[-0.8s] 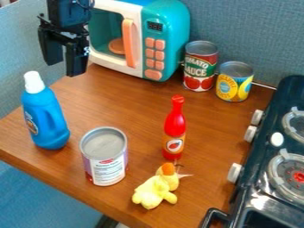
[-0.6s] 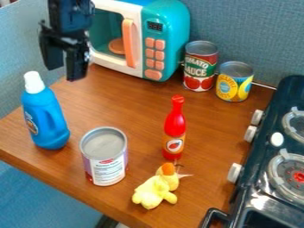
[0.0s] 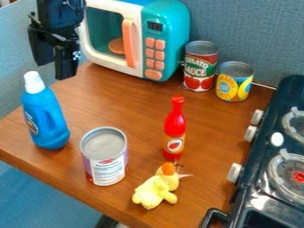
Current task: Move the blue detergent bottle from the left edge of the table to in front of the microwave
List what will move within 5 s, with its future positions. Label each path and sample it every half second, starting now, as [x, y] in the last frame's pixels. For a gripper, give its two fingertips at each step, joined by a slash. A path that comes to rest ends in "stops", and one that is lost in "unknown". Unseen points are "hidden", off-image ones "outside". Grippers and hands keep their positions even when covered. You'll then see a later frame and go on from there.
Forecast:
blue detergent bottle: [45, 113] [44, 113] [43, 113] [42, 114] [41, 115] [42, 115] [55, 95] [73, 76] [90, 73] [96, 75] [97, 74]
black robot gripper: [46, 63]/[66, 78] [34, 65]/[54, 79] [22, 67]/[43, 81] [13, 70]/[33, 83] [15, 83]/[34, 94] [19, 89]/[34, 96] [32, 71]/[46, 75] [50, 54]/[67, 56] [72, 52]/[89, 54] [80, 53]/[95, 56] [82, 53]/[97, 55]

